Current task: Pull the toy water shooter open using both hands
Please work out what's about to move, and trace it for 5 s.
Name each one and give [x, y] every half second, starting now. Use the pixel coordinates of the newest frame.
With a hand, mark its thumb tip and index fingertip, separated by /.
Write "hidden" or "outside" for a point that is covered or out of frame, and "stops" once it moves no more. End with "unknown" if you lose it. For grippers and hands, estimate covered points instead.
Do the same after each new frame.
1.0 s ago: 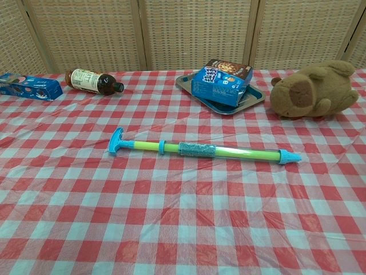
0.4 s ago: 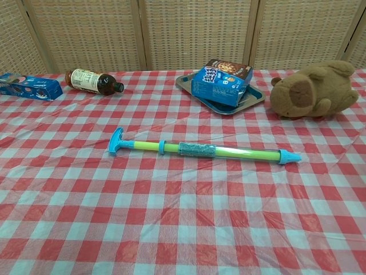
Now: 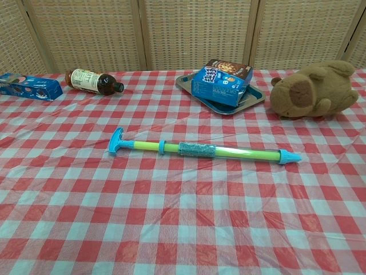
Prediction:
green and blue toy water shooter: [202, 150] [202, 150] [202, 150] [202, 150] [202, 150] [202, 150] [203, 150] [203, 151] [200, 158] [187, 134] [168, 94]
left robot hand: outside outside [0, 100]/[5, 84] [80, 108]/[89, 90] [123, 134]/[132, 119] [133, 145]/[142, 132] [133, 148]/[143, 136] [134, 151]/[142, 140] [127, 150]/[136, 140] [116, 121]/[121, 111] [94, 87]/[99, 76]

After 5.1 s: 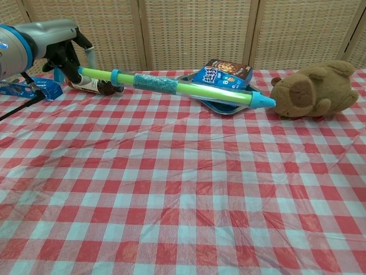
green and blue toy water shooter: [164, 85] [164, 72] [174, 76] [193, 74] [203, 73] [206, 77] [215, 84] [223, 83] [220, 94] [216, 124] [214, 168]
left robot hand: [89, 80]/[94, 69] [88, 69]/[90, 57] [98, 72]/[100, 61] [113, 74]/[115, 63] [119, 77]/[121, 65] [111, 81]/[112, 70] [94, 88]/[95, 77] [76, 89]/[76, 77] [64, 98]/[65, 87] [47, 112]/[54, 91] [22, 125]/[42, 78]
right robot hand: outside [340, 96]/[325, 58] [297, 94]/[287, 60] [292, 94]/[285, 62] [292, 90]/[296, 67] [300, 95]/[305, 74] [330, 99]/[335, 78] [360, 99]/[365, 77] outside [365, 123]/[358, 93] [365, 123]/[355, 82]

